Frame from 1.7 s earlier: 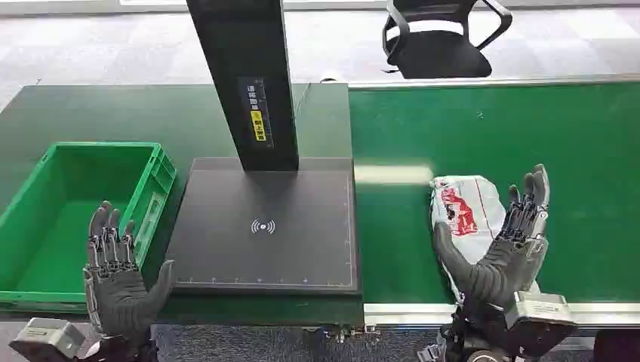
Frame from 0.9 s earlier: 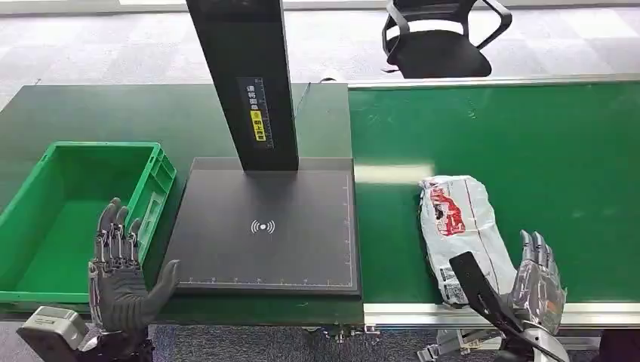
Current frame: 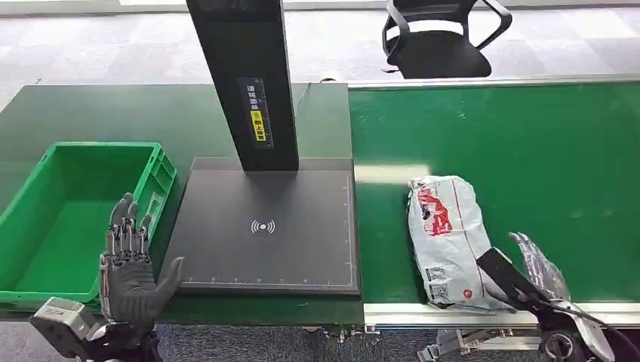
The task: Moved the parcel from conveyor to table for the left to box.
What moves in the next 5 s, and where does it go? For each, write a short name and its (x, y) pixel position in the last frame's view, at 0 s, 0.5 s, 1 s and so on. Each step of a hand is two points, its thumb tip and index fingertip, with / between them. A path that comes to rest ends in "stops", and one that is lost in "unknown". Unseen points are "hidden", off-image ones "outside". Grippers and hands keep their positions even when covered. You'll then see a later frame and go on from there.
white parcel bag with red logo: (452, 243) (441, 240) (431, 237) (421, 236) (413, 239) (406, 242) (401, 243) (400, 243) (397, 243) (396, 244) (442, 211)
left robot hand: (181, 259)/(148, 216) (185, 257)/(154, 214) (190, 254)/(160, 212) (193, 253)/(165, 211) (191, 258)/(163, 217) (189, 262)/(158, 220) (181, 260)/(140, 214) (192, 250)/(165, 211) (197, 247)/(171, 209) (200, 248)/(175, 211) (191, 259)/(159, 218)
right robot hand: (486, 282)/(511, 235) (472, 276)/(488, 234) (458, 271)/(465, 233) (446, 264)/(447, 232) (443, 256)/(447, 231) (459, 238)/(466, 221) (553, 183)/(560, 177) (407, 256)/(417, 208) (409, 259)/(414, 223) (411, 260)/(413, 236) (458, 225)/(467, 210)

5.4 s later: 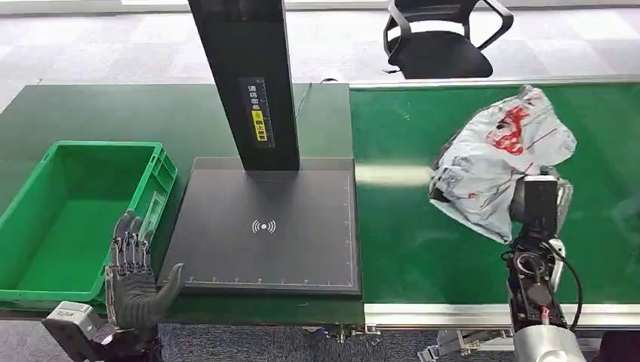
white parcel bag with red logo: (501, 163) (479, 146) (377, 171) (318, 211) (283, 221) (280, 229) (280, 229) (283, 226) (252, 210) (170, 176) (88, 143)
crumpled white parcel bag with red stripe: hidden hidden (638, 219) (636, 222) (634, 223) (631, 223) (628, 222) (626, 221) (623, 222) (620, 223) (617, 225)
left robot hand: (180, 265)/(140, 218) (181, 261)/(139, 215) (185, 258)/(147, 212) (191, 254)/(162, 217) (198, 248)/(167, 211) (222, 246)/(188, 204) (251, 245)/(251, 187) (275, 230)/(282, 192) (242, 208)/(240, 190) (158, 182)/(147, 165) (73, 155)/(55, 140)
right robot hand: (520, 184)/(535, 172) (506, 166)/(518, 155) (412, 175)/(418, 162) (344, 203)/(348, 188) (314, 210)/(321, 186) (334, 193)/(347, 152) (365, 180)/(374, 142) (384, 178)/(392, 143) (392, 182)/(400, 148) (398, 185)/(406, 152) (403, 189)/(412, 155)

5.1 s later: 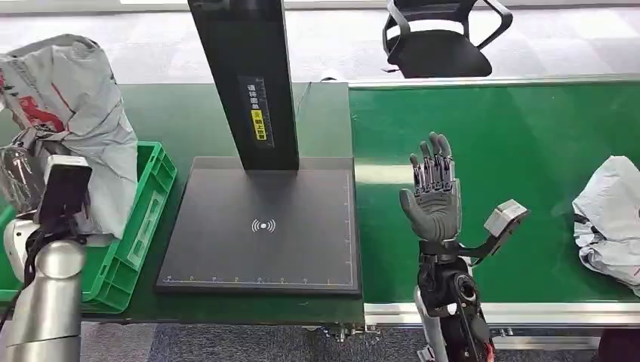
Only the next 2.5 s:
white parcel bag with red logo: (72, 136) (84, 165) (82, 187) (92, 199) stops
crumpled white parcel bag with red stripe: (616, 225) (611, 226) (604, 227) (597, 226) (590, 226) (584, 227)
left robot hand: (56, 150)/(36, 135) (68, 154)/(54, 146) (60, 170)/(48, 160) (60, 175)/(10, 192) (81, 207)/(14, 191) (142, 245)/(91, 214)
right robot hand: (404, 190)/(413, 156) (401, 187)/(409, 151) (399, 192)/(408, 158) (395, 195)/(415, 163) (402, 201)/(412, 172) (412, 223)/(409, 188)

